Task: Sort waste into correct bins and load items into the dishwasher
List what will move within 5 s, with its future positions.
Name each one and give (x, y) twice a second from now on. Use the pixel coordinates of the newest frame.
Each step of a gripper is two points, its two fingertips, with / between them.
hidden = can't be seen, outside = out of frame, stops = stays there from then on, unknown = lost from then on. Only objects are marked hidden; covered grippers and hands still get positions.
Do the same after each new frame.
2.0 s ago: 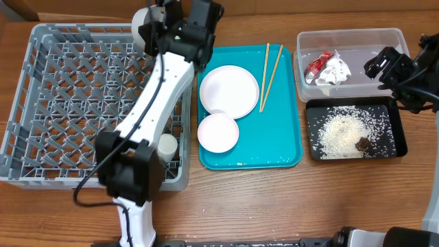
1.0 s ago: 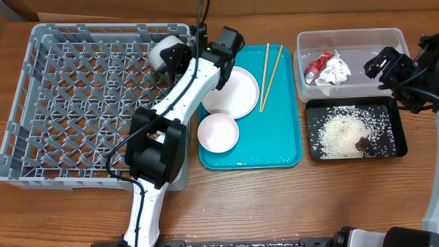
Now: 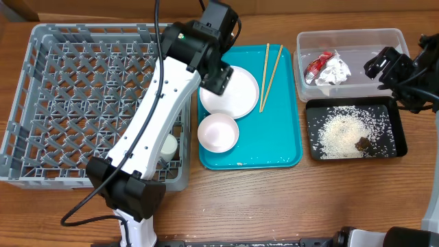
pink bowl: (218, 132) (218, 132) (224, 137) (232, 142) (208, 88) hidden (142, 90) (148, 95) (146, 95) (148, 94) (153, 102)
robot's left gripper: (192, 72)/(219, 85) (212, 103)/(228, 119) (216, 115)/(224, 124) (219, 129)/(219, 129) (197, 88)/(197, 88) (124, 87)/(124, 87) (128, 101)/(128, 101) (142, 101)/(142, 101) (137, 97)/(137, 97) (138, 97)/(138, 97) (147, 103)/(147, 103)

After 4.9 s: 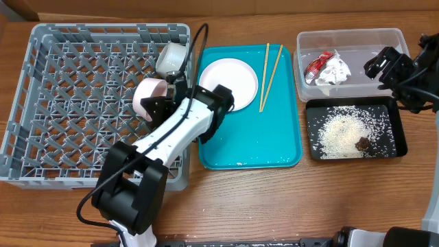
pink bowl: (150, 99) (164, 113) (167, 113) stops
pink plate: (228, 84) (228, 84) (228, 84) (228, 84) (228, 84) (243, 92) (244, 92) (203, 68) (142, 32) (125, 42) (129, 50)
wooden chopstick: (264, 78) (264, 78) (264, 78) (264, 78) (264, 78) (274, 85) (279, 89) stops
wooden chopstick: (272, 78) (272, 78) (272, 78) (272, 78) (272, 78) (279, 80) (285, 82) stops
robot's left gripper: (143, 102)/(143, 102) (157, 117)/(167, 120) (176, 91)/(204, 100) (218, 90)/(237, 85) (220, 113)/(230, 108) (223, 114)/(228, 111) (216, 106)/(217, 106) (183, 43)/(183, 43) (99, 28)/(99, 28) (103, 32)/(103, 32) (115, 34)/(127, 39)

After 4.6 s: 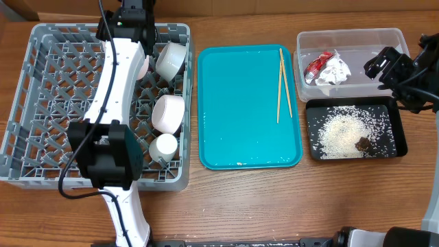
wooden chopstick: (279, 89) (279, 89) (279, 89) (279, 89) (271, 90) (263, 92) (246, 82) (210, 52) (138, 83) (136, 119) (137, 133)
robot's left gripper: (104, 33)/(104, 33) (114, 35)/(131, 41) (161, 28)/(186, 33) (259, 81)/(284, 87) (272, 98)/(284, 99) (275, 101)/(275, 101) (234, 97)/(234, 97) (219, 53)/(219, 53) (130, 108)/(130, 108) (136, 134)/(136, 134) (123, 136)/(148, 137)

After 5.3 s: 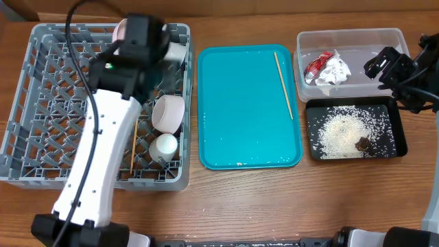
wooden chopstick: (284, 86) (284, 86) (284, 86) (284, 86) (284, 86) (285, 86) (287, 86) (275, 89) (241, 88) (172, 79) (133, 114)
robot's left gripper: (151, 67)/(179, 69) (249, 69)/(267, 71) (270, 78)/(287, 80) (274, 91)/(290, 93) (276, 96)/(284, 96) (271, 93)/(287, 95) (275, 89)/(291, 90) (277, 95)/(278, 95) (245, 94)/(245, 94) (165, 77)/(166, 77) (134, 119)/(134, 119)

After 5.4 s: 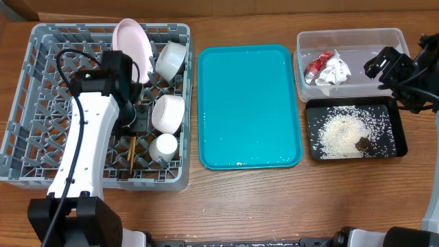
wooden chopstick: (134, 123) (146, 141) stops
robot's left gripper: (134, 133)/(134, 133) (114, 135)/(150, 135) (104, 90)/(146, 87) (110, 89)/(151, 83) (111, 89)/(151, 83) (111, 89)/(152, 83) (111, 89)/(152, 83) (111, 89)/(152, 83) (111, 89)/(152, 83) (96, 73)/(141, 70) (90, 69)/(139, 71)
robot's right gripper: (365, 66)/(395, 90) (365, 66)/(395, 90) (365, 66)/(395, 89) (365, 66)/(395, 90) (352, 49)/(389, 63) (329, 99)/(368, 97) (320, 133)/(352, 132) (318, 139)/(350, 138) stops

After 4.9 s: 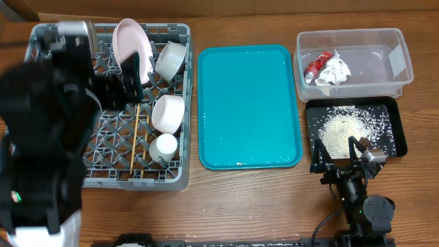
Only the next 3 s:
robot's left gripper: (85, 56)/(136, 57) (111, 123)/(154, 125) (122, 142)/(159, 142) (124, 145)/(161, 146) stops

